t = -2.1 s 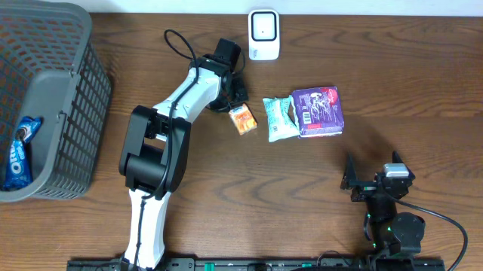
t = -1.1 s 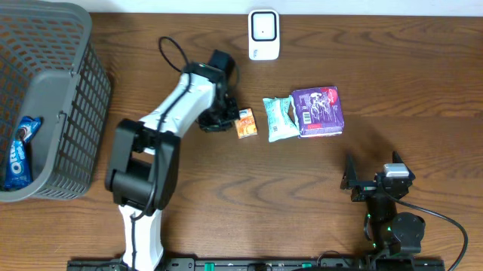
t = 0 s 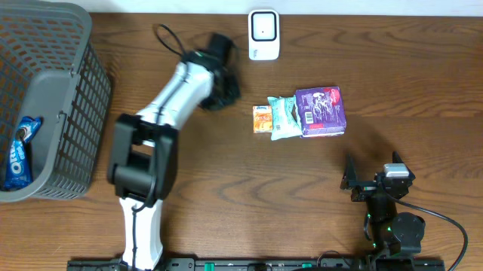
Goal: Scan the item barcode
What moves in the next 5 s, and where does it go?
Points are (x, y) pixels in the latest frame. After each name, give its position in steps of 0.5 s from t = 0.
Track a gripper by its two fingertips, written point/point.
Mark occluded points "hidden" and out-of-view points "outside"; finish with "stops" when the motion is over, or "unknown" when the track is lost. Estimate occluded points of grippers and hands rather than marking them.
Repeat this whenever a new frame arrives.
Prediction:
blue Oreo pack: (20, 153) (20, 153) (20, 153) (20, 153) hidden (21, 143) (9, 92) (52, 54) (182, 93) (243, 120) (243, 119)
robot's left gripper: (221, 99)/(226, 98) (79, 14)/outside outside outside/(22, 120) (8, 151)/(39, 144) (24, 152)/(26, 151) (0, 70)/(2, 69) (97, 7)/(99, 6) (220, 87)/(222, 87) (219, 107)/(245, 103) (152, 70)/(191, 60)

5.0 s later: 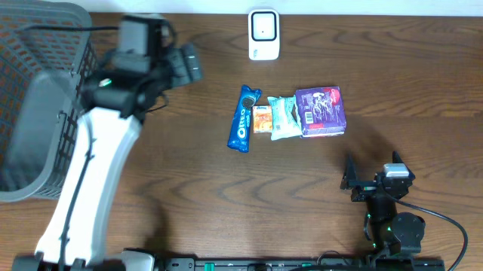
purple and red square package: (321, 112) (321, 112) (321, 112) (321, 112) (321, 112) (321, 112) (321, 112) (339, 109) (362, 104) (378, 102) (365, 109)
robot's left gripper: (152, 70)/(191, 60) (134, 101)/(175, 89) stops
robot's right gripper: (348, 154)/(391, 152) (348, 154)/(391, 152) (348, 154)/(391, 152) (348, 154)/(391, 152) (336, 155)/(373, 144) (348, 124)/(389, 120) (329, 98)/(360, 97) (331, 104)/(347, 107) (338, 110)/(338, 110) (401, 95)/(401, 95) (355, 106)/(367, 103)

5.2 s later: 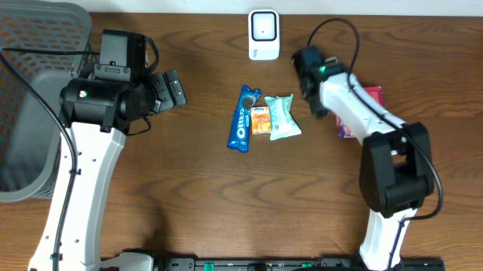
purple and red square package: (360, 112) (360, 112) (357, 113) (340, 82) (287, 37) (304, 25) (344, 20) (418, 59) (470, 111) stops
robot's right gripper: (331, 102)/(348, 99) (376, 82)/(412, 87) (360, 112)/(379, 115) (351, 102)/(351, 103) (297, 37)/(297, 37) (269, 35)/(269, 35) (307, 8)/(307, 8) (465, 66)/(468, 69) (449, 57)/(470, 78) (309, 82)/(325, 84) (281, 112)/(286, 113)

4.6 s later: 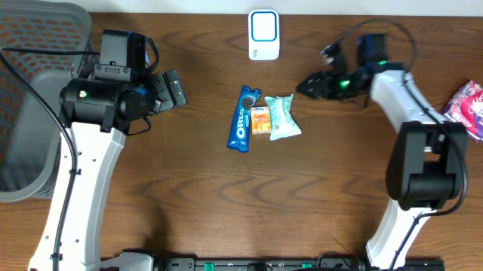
mint green wipes packet: (282, 117) (284, 116) (316, 97) (325, 93) (323, 92) (337, 85) hidden (337, 105) (337, 105) (336, 105) (330, 104)
robot's right gripper: (295, 90)/(310, 91) (284, 111)/(284, 111) (337, 76)/(337, 76) (340, 88)/(354, 89) (325, 86)/(334, 92) (331, 87)/(331, 87) (353, 78)/(353, 78) (303, 109)/(322, 100) (351, 78)/(369, 80) (337, 99)/(346, 102) (335, 102)/(335, 102)

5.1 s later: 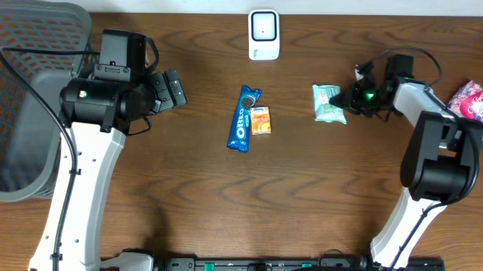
mint green wipes packet: (328, 104) (292, 55) (265, 22) (276, 30) (307, 5) (307, 17) (358, 44) (434, 77) (436, 82) (438, 88) (439, 91)
robot's right gripper: (331, 100)/(331, 100) (295, 52)/(295, 52) (267, 22)/(267, 22) (285, 18)/(285, 18) outside (274, 18)/(274, 18) (400, 32)/(400, 33) (437, 69)/(465, 88) (387, 74)/(410, 91) (306, 95)/(330, 98) (261, 121)/(274, 121)

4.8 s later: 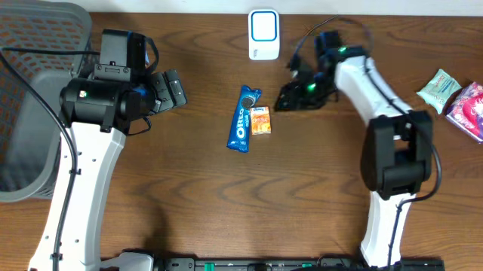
small orange tissue pack: (260, 120) (265, 123) (273, 124) (272, 113) (286, 120) (299, 129) (299, 129) (299, 129) (298, 127) (295, 126) (271, 124)
robot's right gripper: (274, 109)/(289, 108) (262, 125)/(266, 126) (281, 128)/(281, 128) (272, 119)/(272, 119) (291, 113)/(291, 113) (318, 131)/(331, 138) (297, 122)/(307, 122) (300, 123)/(311, 123) (303, 127)/(310, 128) (302, 126)/(302, 126) (284, 116)/(284, 116)

